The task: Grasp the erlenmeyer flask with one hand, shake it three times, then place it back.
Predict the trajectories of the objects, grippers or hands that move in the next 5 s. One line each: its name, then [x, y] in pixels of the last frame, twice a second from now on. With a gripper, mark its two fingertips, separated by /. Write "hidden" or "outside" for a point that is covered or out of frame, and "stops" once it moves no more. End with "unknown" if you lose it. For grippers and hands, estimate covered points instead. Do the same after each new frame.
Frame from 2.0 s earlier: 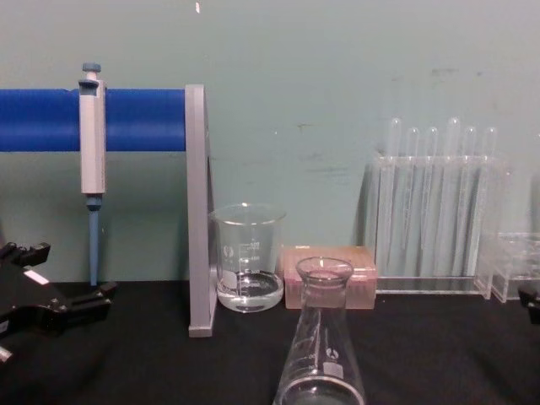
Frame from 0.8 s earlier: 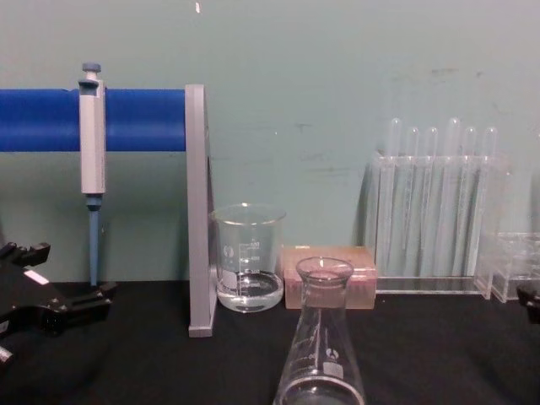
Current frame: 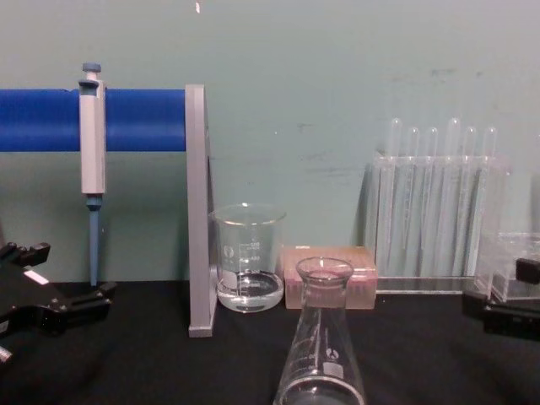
robot's right gripper: [468, 299]/[521, 267] [450, 309]/[501, 275] [427, 331]/[477, 293] [388, 340]/[437, 298] [349, 338]/[398, 295] [313, 327]/[364, 285] [293, 314]/[345, 275] [280, 311]/[332, 272] [271, 310]/[323, 271] [270, 311]/[322, 272] [279, 302]/[313, 277]

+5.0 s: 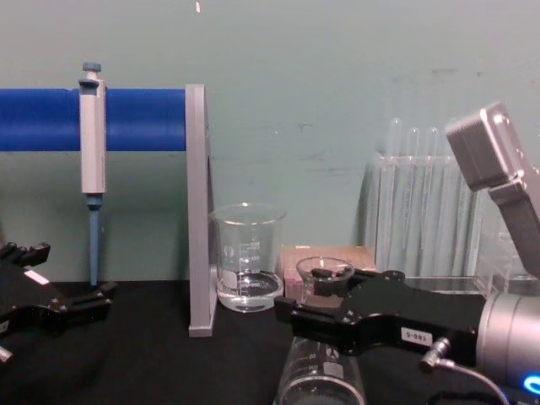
glass erlenmeyer flask: [321, 353] [324, 350] [326, 333] [340, 263] [358, 196] [371, 174] [372, 176] [368, 185] [364, 193] [349, 207] [315, 233]
robot's right gripper: [279, 302]/[313, 277] [285, 298]/[308, 280] [287, 276]/[311, 259] [304, 198]/[329, 185] [326, 125]/[353, 115] [338, 104]/[365, 94] [338, 106]/[365, 97] [335, 114]/[362, 105] [328, 125]/[355, 116] [311, 136]/[338, 126] [270, 156]/[298, 144]

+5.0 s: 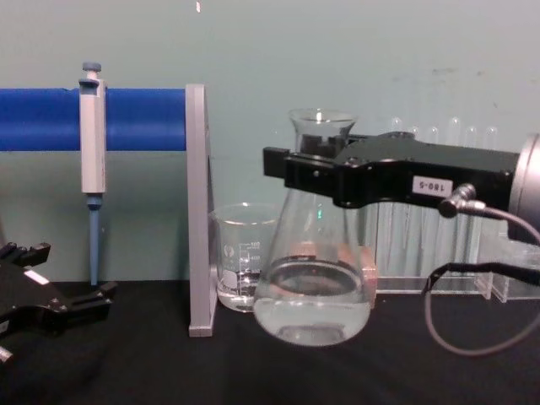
glass erlenmeyer flask: [315, 233] [283, 257] [264, 278] [273, 267] [316, 240] [360, 221] [399, 209] [427, 205] [431, 206] [405, 215] [365, 228]
robot's right gripper: [270, 156]/[298, 144] [230, 175]/[259, 159] [205, 191]/[234, 172] [218, 183]/[247, 166] [271, 166]/[298, 152] [324, 150]/[351, 140] [365, 144]/[394, 136] [398, 141]/[427, 133] [402, 142]/[431, 134] [374, 148]/[403, 139] [324, 161]/[352, 150]

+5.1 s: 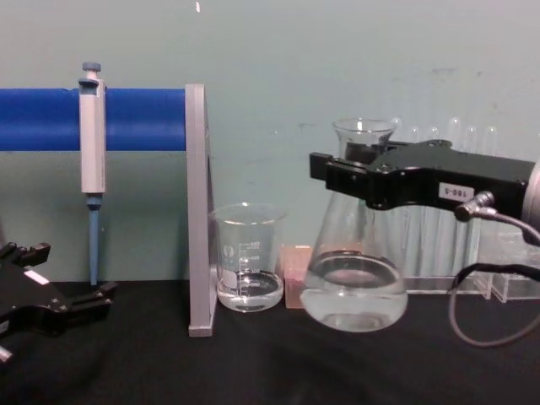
glass erlenmeyer flask: [357, 230] [325, 248] [302, 267] [297, 277] [310, 266] [332, 247] [372, 233] [411, 218] [438, 213] [435, 214] [412, 220]
robot's right gripper: [316, 160]/[344, 149] [278, 175]/[304, 159] [250, 185]/[275, 168] [242, 192]/[267, 174] [247, 191]/[272, 172] [286, 169]/[312, 155] [336, 157]/[361, 145] [378, 151]/[403, 140] [404, 148]/[430, 139] [405, 149]/[430, 140] [376, 154]/[402, 144]

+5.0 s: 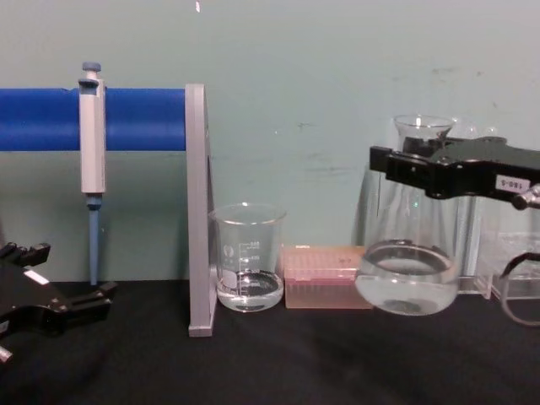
glass erlenmeyer flask: [412, 220] [377, 234] [353, 248] [346, 267] [342, 302] [340, 331] [338, 342] [336, 349] stops
robot's right gripper: [376, 154]/[402, 144] [337, 162]/[363, 151] [310, 175]/[335, 163] [304, 193]/[330, 181] [302, 232]/[326, 218] [298, 269]/[321, 253] [295, 289]/[319, 273] [294, 298]/[317, 281] [295, 301]/[318, 284] [288, 310]/[324, 284] [282, 316]/[333, 279]

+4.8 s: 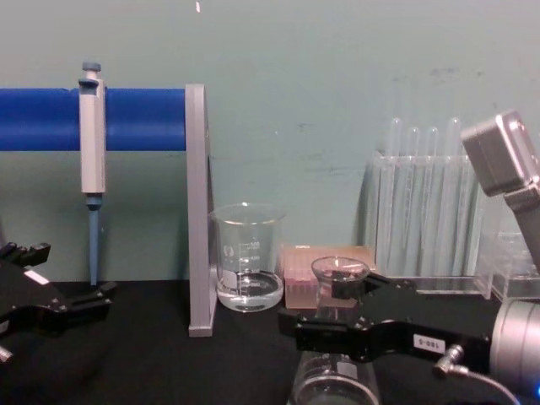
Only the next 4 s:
robot's right gripper: [282, 315]/[331, 280] [285, 316]/[336, 279] [326, 324]/[372, 282] [373, 314]/[415, 273] [423, 247]/[472, 221] [446, 233]/[510, 218] [447, 287]/[513, 272] [446, 309]/[512, 292] [446, 308]/[511, 291]

